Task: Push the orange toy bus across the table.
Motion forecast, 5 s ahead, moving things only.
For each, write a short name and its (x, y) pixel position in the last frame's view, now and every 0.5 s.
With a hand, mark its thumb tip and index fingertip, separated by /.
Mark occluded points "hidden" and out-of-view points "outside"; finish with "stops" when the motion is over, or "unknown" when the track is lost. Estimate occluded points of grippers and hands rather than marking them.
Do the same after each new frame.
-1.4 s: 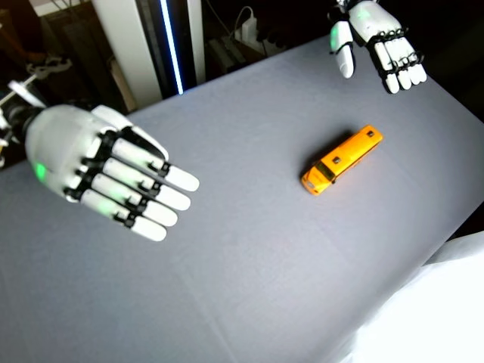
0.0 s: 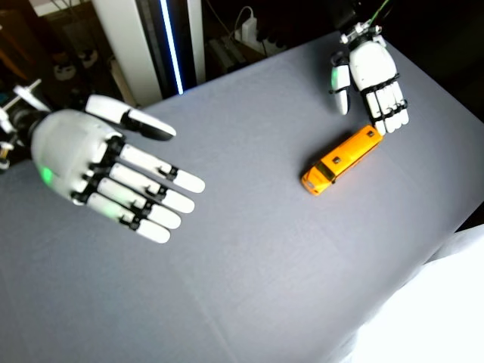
orange toy bus: (342, 160) (325, 173) (308, 186) (290, 200) (271, 214) (258, 224) (250, 230) (249, 231) (241, 238) (231, 246) (222, 254)
right robot hand: (344, 112)/(382, 133) (332, 118)/(368, 141) (319, 123)/(354, 150) (313, 127)/(347, 155) (314, 126)/(348, 154) (309, 126)/(341, 155) (284, 131)/(308, 164) (269, 143)/(286, 180) (260, 149)/(272, 189) (254, 153)/(264, 193) (243, 158)/(250, 201)

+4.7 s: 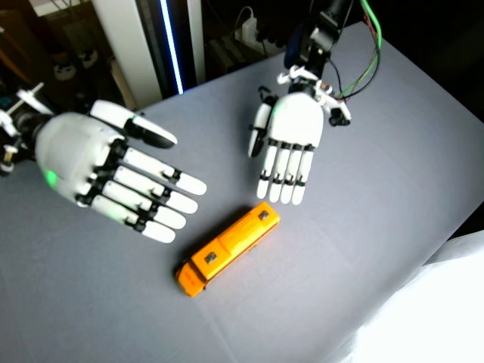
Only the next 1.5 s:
orange toy bus: (228, 249) (217, 257) (210, 263) (208, 265)
left robot hand: (174, 142)/(203, 189) (175, 141)/(204, 190) (171, 128)/(201, 174) (164, 110)/(194, 150)
right robot hand: (252, 155)/(261, 196) (259, 141)/(278, 179) (302, 88)/(356, 106) (328, 50)/(408, 45)

